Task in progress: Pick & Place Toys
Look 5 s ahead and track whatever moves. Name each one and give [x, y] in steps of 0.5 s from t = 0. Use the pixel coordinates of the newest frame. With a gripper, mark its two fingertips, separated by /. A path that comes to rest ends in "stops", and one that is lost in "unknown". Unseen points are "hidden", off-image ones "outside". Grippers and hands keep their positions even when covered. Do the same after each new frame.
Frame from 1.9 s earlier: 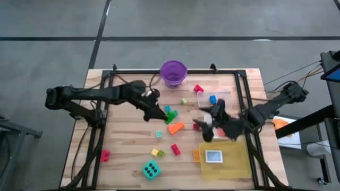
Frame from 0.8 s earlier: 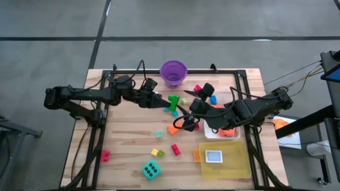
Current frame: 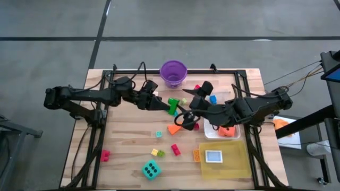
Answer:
green toy block: [173, 106] [173, 105] [172, 106] [171, 107] [177, 104] [204, 95] hidden hidden hidden hidden hidden
robot's left gripper: [171, 109]/[170, 109] [172, 108]/[171, 108] [172, 109]/[170, 108] [171, 113]/[166, 113] [157, 113]/[147, 113] [149, 111]/[146, 116] [132, 105]/[139, 112] [124, 107]/[133, 113] [124, 113]/[133, 119] [124, 116]/[133, 122] [124, 116]/[133, 122]
robot's right gripper: [176, 103]/[183, 90] [176, 99]/[179, 95] [175, 100]/[175, 99] [175, 100]/[175, 100] [182, 100]/[182, 99] [204, 94]/[204, 94] [211, 99]/[211, 99] [211, 103]/[211, 103] [208, 104]/[208, 104] stops

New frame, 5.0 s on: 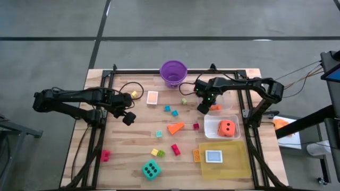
robot's left gripper: [124, 116]/[133, 122] [124, 116]/[133, 122] [124, 116]/[132, 122] [120, 119]/[127, 127] [105, 130]/[114, 140] [107, 139]/[104, 153] [111, 149]/[106, 162] [106, 151]/[103, 165] [105, 146]/[102, 160] [105, 146]/[101, 160] [106, 149]/[101, 163]
robot's right gripper: [206, 106]/[206, 106] [204, 106]/[204, 106] [202, 108]/[205, 104] [204, 108]/[208, 102] [199, 100]/[203, 94] [196, 97]/[200, 91] [196, 101]/[199, 95] [193, 102]/[196, 96] stops

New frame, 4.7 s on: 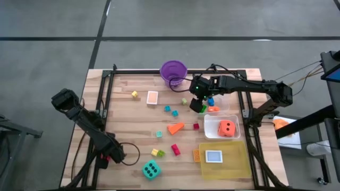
pink toy block: [105, 155] hidden hidden hidden [107, 157] hidden hidden [130, 150] [143, 129] [155, 112] [158, 113]
robot's left gripper: [106, 147]/[102, 161] [106, 150]/[102, 164] [102, 155]/[102, 169] [106, 155]/[107, 165] [110, 155]/[111, 163] [112, 159]/[112, 160] [115, 162]/[115, 162] [130, 154]/[130, 154] [151, 125]/[151, 125] [160, 118]/[160, 118] [163, 118]/[163, 118]
robot's right gripper: [192, 102]/[195, 96] [192, 102]/[195, 96] [191, 104]/[194, 97] [191, 104]/[194, 97] [191, 104]/[194, 97] [191, 104]/[194, 98] [191, 105]/[194, 98] [187, 117]/[189, 109] [166, 115]/[169, 111] [162, 106]/[166, 102] [163, 110]/[166, 105]

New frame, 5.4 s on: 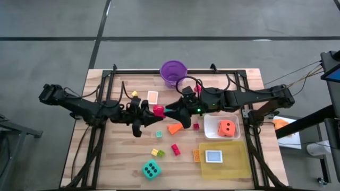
pink toy block: [159, 111] [159, 109] [162, 109] [167, 109] [168, 108] [169, 105] [176, 93] [193, 84] [207, 97] [204, 95] [202, 97]
robot's left gripper: [163, 118]/[163, 118] [164, 115]/[164, 115] [167, 118]/[167, 118] [173, 118]/[173, 118] [173, 117]/[173, 117] [174, 114]/[172, 119] [164, 108]/[167, 113] [144, 112]/[151, 116] [138, 114]/[146, 118] stops
robot's right gripper: [164, 114]/[166, 108] [162, 114]/[164, 108] [161, 112]/[162, 106] [161, 112]/[163, 107] [162, 112]/[162, 109] [163, 109]/[163, 106] [169, 94]/[170, 91] [190, 83]/[192, 81] [201, 99]/[203, 97] [200, 101]/[202, 98] [197, 99]/[199, 96]

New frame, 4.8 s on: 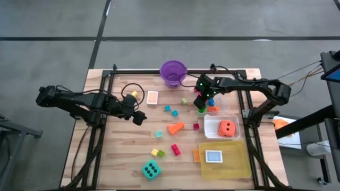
pink toy block: [202, 97] [203, 99] [205, 100] [206, 102] [205, 103] [205, 104] stops
robot's right gripper: [197, 101]/[199, 98] [199, 101]/[201, 98] [200, 103]/[202, 100] [201, 105]/[203, 102] [201, 105]/[202, 103] [200, 106]/[204, 100] [202, 107]/[207, 101] [202, 101]/[207, 97] [198, 86]/[202, 82] [199, 90]/[203, 87] [198, 91]/[201, 88]

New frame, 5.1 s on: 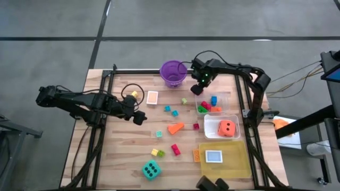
red toy block: hidden hidden hidden hidden [208, 91] [208, 96] [207, 98] stops
robot's right gripper: [197, 93]/[201, 89] [196, 93]/[199, 90] [199, 92]/[199, 92] [202, 90]/[202, 90] [212, 101]/[212, 101] [208, 102]/[208, 102] [208, 103]/[208, 103] [207, 104]/[207, 104] [207, 104]/[207, 104] [207, 107]/[208, 104] [206, 107]/[210, 102]

